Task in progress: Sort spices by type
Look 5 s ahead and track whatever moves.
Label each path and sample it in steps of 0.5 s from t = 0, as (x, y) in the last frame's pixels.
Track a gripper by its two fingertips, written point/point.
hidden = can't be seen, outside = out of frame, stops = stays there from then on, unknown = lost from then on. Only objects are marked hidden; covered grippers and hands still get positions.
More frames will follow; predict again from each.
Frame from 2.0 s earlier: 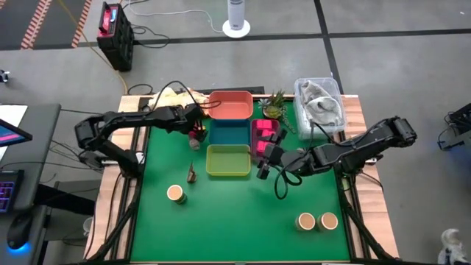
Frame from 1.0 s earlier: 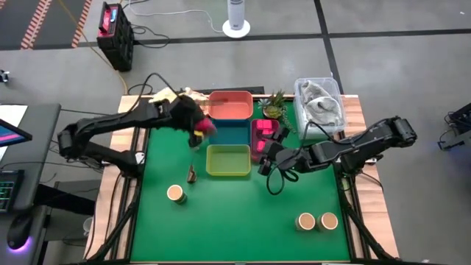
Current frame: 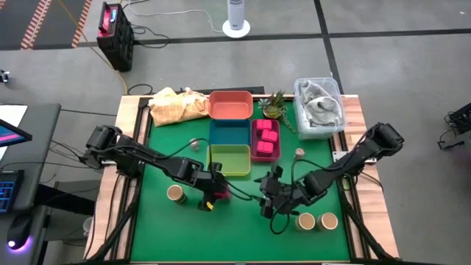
pink spice box: (222, 192) (224, 191) (223, 191) (222, 190) (223, 190) (224, 191) (224, 190) (233, 180) (251, 152) (251, 136) (248, 135)
robot's left gripper: (223, 187)/(221, 197) (227, 181)/(223, 196) (214, 170)/(213, 185) (204, 163)/(204, 179) stops
robot's right gripper: (250, 197)/(254, 181) (247, 198)/(251, 182) (229, 199)/(232, 184) (219, 198)/(221, 182) (222, 197)/(224, 182) (226, 200)/(228, 185) (227, 198)/(227, 186) (236, 188)/(237, 176) (256, 152)/(264, 141) (249, 143)/(258, 135) (246, 141)/(255, 134)

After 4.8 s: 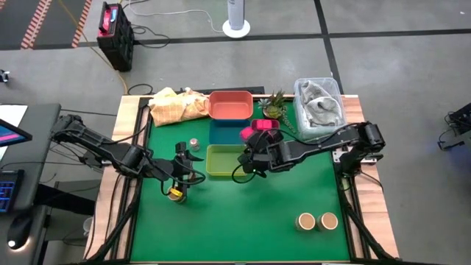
pink spice box: (247, 135) (250, 136) (258, 135) (261, 135) hidden hidden hidden hidden hidden hidden hidden
magenta tray: (266, 140) (266, 140) (266, 140) (267, 140) (271, 139) (270, 138) (272, 139) (274, 139) stops
robot's right gripper: (246, 141)/(256, 134) (248, 142)/(257, 136) (256, 141)/(267, 136) (260, 138)/(271, 135) (259, 140)/(269, 136) (256, 142)/(270, 135) (262, 136)/(275, 128) (260, 138)/(272, 131) (266, 138)/(278, 130) (271, 140)/(277, 127) (276, 155)/(280, 141)

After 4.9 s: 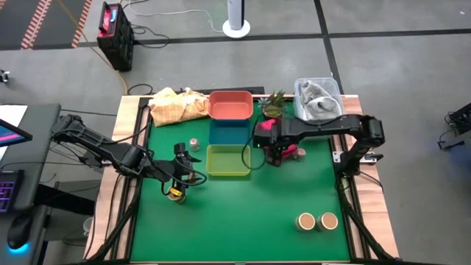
robot's left gripper: (201, 163)/(202, 178) (201, 162)/(201, 178) (201, 163)/(201, 178) (201, 163)/(201, 178) (201, 163)/(201, 178) (198, 164)/(198, 179) (192, 163)/(195, 176) (193, 159)/(199, 170) (186, 159)/(193, 169) (188, 167)/(189, 168) (200, 167)/(200, 167)
robot's right gripper: (276, 151)/(280, 137) (272, 169)/(274, 155) (274, 167)/(277, 153) (260, 171)/(264, 157) (251, 167)/(255, 154) (258, 170)/(261, 155) (257, 157)/(264, 144) (252, 147)/(262, 135) (253, 154)/(262, 141) stops

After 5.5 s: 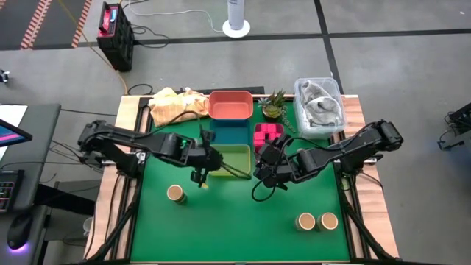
robot's left gripper: (217, 155)/(217, 155) (218, 160)/(218, 160) (217, 160)/(217, 160) (215, 162)/(212, 163) (217, 165)/(210, 168) (192, 174)/(190, 181) (197, 194)/(195, 203) (190, 193)/(185, 210) (186, 189)/(180, 205) (182, 186)/(175, 201) (181, 186)/(175, 199)

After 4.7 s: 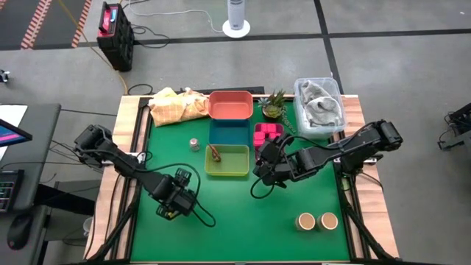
robot's left gripper: (183, 187)/(175, 201) (182, 185)/(176, 198) (191, 168)/(185, 181) (200, 132)/(196, 146) (213, 116)/(209, 129) (222, 123)/(218, 135) (226, 125)/(222, 137) (226, 119)/(221, 133) (205, 123)/(205, 138) (193, 136)/(194, 150) (196, 135)/(197, 149)
robot's right gripper: (255, 151)/(265, 138) (255, 151)/(265, 138) (260, 151)/(270, 138) (262, 150)/(271, 138) (252, 135)/(260, 122) (271, 127)/(280, 115) (280, 125)/(290, 113) stops

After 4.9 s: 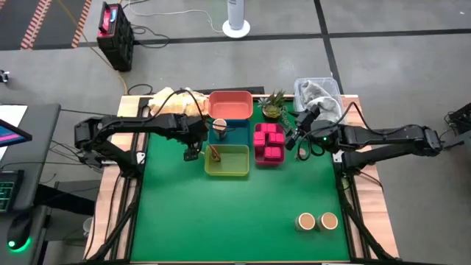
robot's left gripper: (196, 135)/(197, 149) (195, 137)/(196, 149) (197, 140)/(197, 146) (199, 135)/(199, 141) (209, 99)/(211, 106) (220, 97)/(220, 103) (225, 100)/(225, 106) (223, 102)/(224, 109) (221, 96)/(221, 105) (235, 108)/(235, 120) (228, 151)/(225, 162)
robot's right gripper: (278, 123)/(288, 111) (278, 123)/(288, 111) (278, 123)/(288, 111) (278, 123)/(288, 111) (278, 123)/(288, 111) (278, 123)/(288, 111) (278, 123)/(288, 111) (278, 123)/(288, 111) (278, 123)/(288, 111) (281, 131)/(290, 120) (288, 151)/(297, 140)

